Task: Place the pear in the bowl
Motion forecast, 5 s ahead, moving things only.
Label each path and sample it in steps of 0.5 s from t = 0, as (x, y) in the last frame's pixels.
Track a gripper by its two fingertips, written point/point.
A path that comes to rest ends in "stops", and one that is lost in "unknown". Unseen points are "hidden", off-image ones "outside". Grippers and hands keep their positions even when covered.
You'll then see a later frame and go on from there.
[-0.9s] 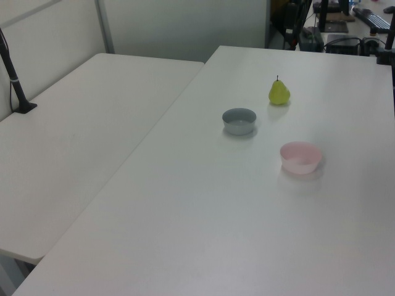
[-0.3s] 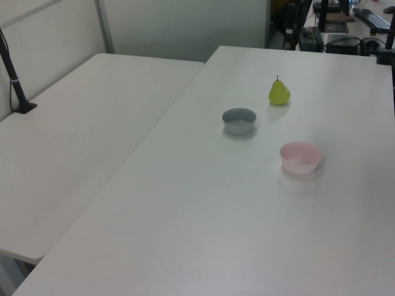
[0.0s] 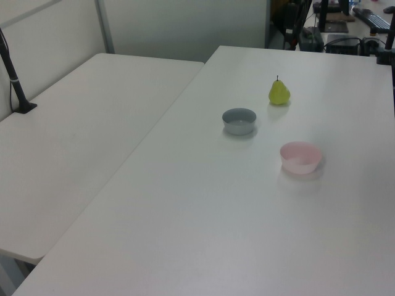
green pear: (279, 93) (279, 93) (279, 93) (279, 93) (279, 93) (279, 93) (279, 93) (281, 90) (291, 59) (303, 40) (302, 54)
gripper: (296, 34)/(288, 42) (296, 33)/(293, 42) (300, 28)/(301, 40) (300, 33)/(305, 44) (289, 56)/(292, 68) (280, 77)/(281, 90) (278, 89)/(280, 97) (280, 86)/(281, 94) (291, 54)/(292, 61) (305, 33)/(303, 40) (300, 43)/(298, 48)

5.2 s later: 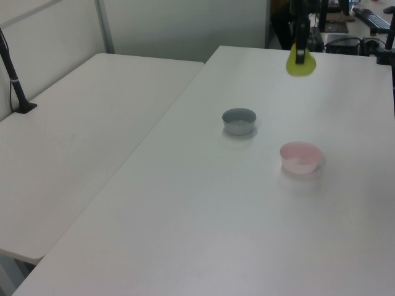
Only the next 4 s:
green pear: (301, 61) (300, 103) (299, 137) (298, 151) stops
gripper: (300, 56)/(299, 62) (298, 98)/(298, 106) (297, 134)/(299, 143) (295, 145)/(297, 154) (298, 138)/(300, 153) (299, 121)/(301, 135) (295, 70)/(293, 81) (303, 31)/(296, 39) (299, 27)/(293, 35)

